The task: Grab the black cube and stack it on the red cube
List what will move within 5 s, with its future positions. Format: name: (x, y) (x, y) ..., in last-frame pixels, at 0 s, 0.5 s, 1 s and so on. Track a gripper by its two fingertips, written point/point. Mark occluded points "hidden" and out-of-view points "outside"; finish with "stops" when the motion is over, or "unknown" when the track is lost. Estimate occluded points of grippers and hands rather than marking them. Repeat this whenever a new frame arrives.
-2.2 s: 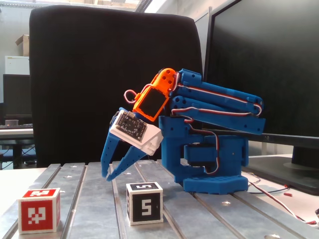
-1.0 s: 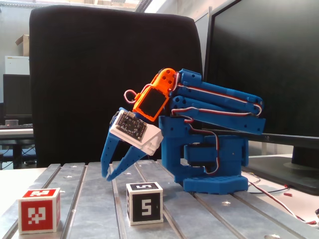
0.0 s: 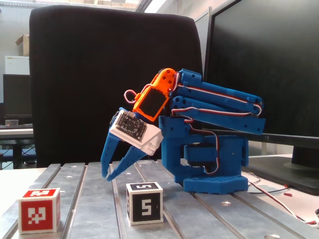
gripper: (104, 178)/(104, 178) (104, 178)/(104, 178) (104, 178)/(104, 178) (104, 178)/(104, 178) (104, 178)/(104, 178) (104, 178)/(104, 178) (101, 177)/(101, 176) (93, 163)/(92, 163) (89, 146)/(89, 146) (93, 151)/(93, 151) (122, 162)/(122, 162)

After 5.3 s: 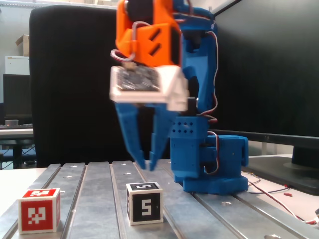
gripper: (147, 170)/(146, 170) (156, 175)/(152, 175) (165, 178)/(127, 180) (165, 188)/(126, 190) (167, 193)/(129, 196) (169, 203)/(132, 208) (170, 208)/(132, 213) (171, 208)/(133, 213) (169, 210)/(138, 214) (161, 210)/(132, 213) (158, 209)/(129, 212)

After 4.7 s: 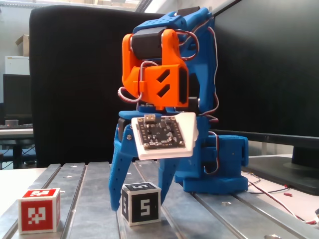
black cube: (142, 204) (142, 204) (142, 203) (143, 202) (143, 196) (125, 176) (91, 157) (57, 164) (37, 166) (36, 168) (38, 172)
gripper: (158, 209)/(129, 212) (158, 209)/(129, 212) (158, 209)/(130, 212) (158, 209)/(134, 212) (157, 202)/(133, 205) (137, 176)/(112, 177) (107, 166)/(82, 167) (70, 171)/(42, 172) (50, 173)/(22, 174) (50, 176)/(22, 177) (53, 180)/(24, 181)

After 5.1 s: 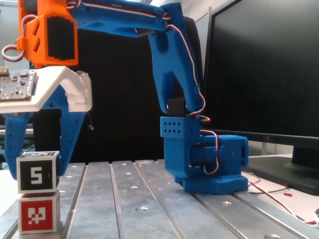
gripper: (53, 180)/(24, 181) (53, 181)/(25, 182) (53, 181)/(25, 182) (54, 186)/(26, 188) (55, 187)/(25, 189) (63, 181)/(10, 187) (61, 156)/(7, 160) (50, 136)/(33, 137) (53, 144)/(51, 144) (74, 158)/(72, 158) (86, 161)/(85, 161)

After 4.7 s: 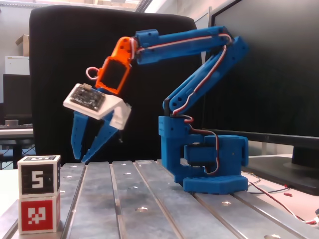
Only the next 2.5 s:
gripper: (81, 161)/(80, 160) (87, 162)/(86, 161) (92, 167)/(91, 167) (96, 175)/(95, 174) (100, 177)/(99, 177) (100, 177)/(99, 177)

